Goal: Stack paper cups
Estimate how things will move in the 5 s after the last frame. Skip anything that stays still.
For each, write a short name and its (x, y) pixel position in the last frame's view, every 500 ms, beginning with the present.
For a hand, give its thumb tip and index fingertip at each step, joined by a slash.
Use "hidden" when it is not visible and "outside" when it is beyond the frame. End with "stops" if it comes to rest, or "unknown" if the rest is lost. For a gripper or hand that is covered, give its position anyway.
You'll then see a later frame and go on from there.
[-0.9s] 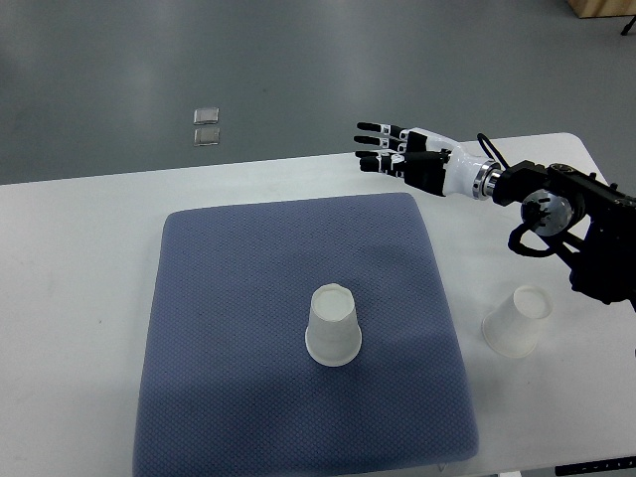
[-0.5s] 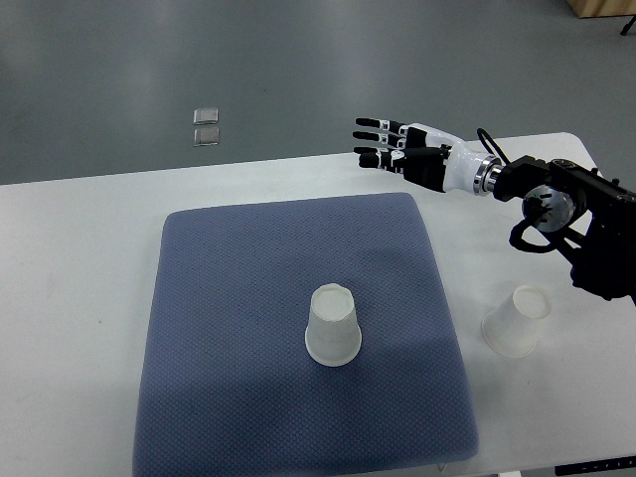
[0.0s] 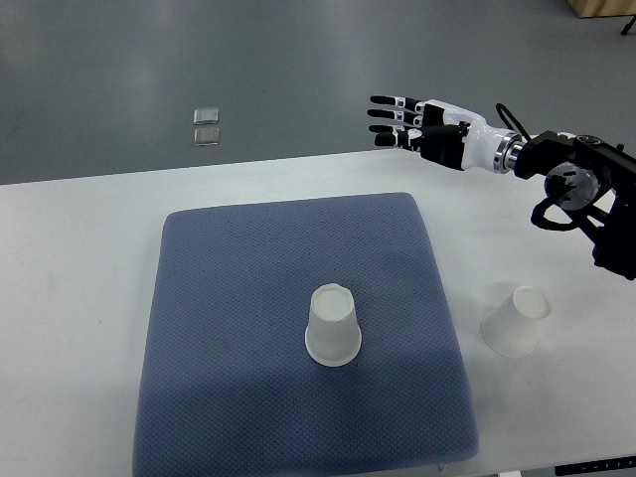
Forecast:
white paper cup: (517, 321) (517, 321) (517, 321) (517, 321) (517, 321) (517, 321) (517, 321) (519, 323) (520, 325) (512, 304) (441, 262)
five-fingered robot hand: (384, 136)/(371, 99) (437, 123)/(410, 82) (487, 200)/(449, 150) (537, 278)/(487, 218) (561, 327)/(505, 262) (546, 335)/(492, 271) (532, 337)/(484, 287) (528, 340)/(484, 299) (530, 343)/(490, 306) (519, 321)/(486, 292) (452, 277)/(413, 252)

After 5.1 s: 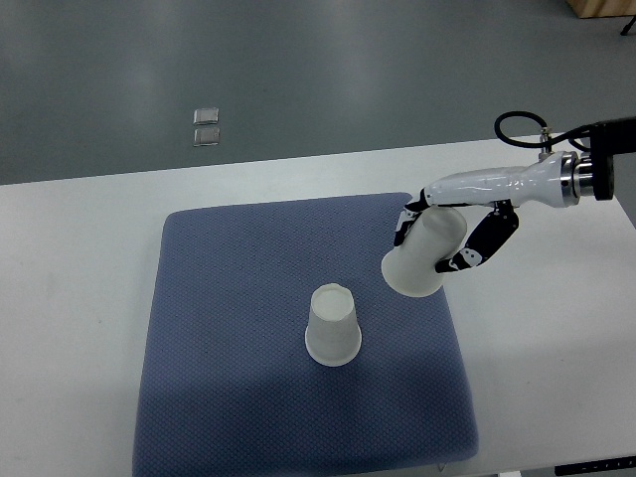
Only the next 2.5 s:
white paper cup: (423, 252) (321, 275) (329, 274) (336, 292) (334, 305) (332, 317)
five-fingered robot hand: (436, 267)/(396, 243) (340, 290)/(289, 275) (345, 288)/(298, 275) (355, 307)/(302, 292) (361, 251)/(314, 212) (366, 195)/(326, 131)

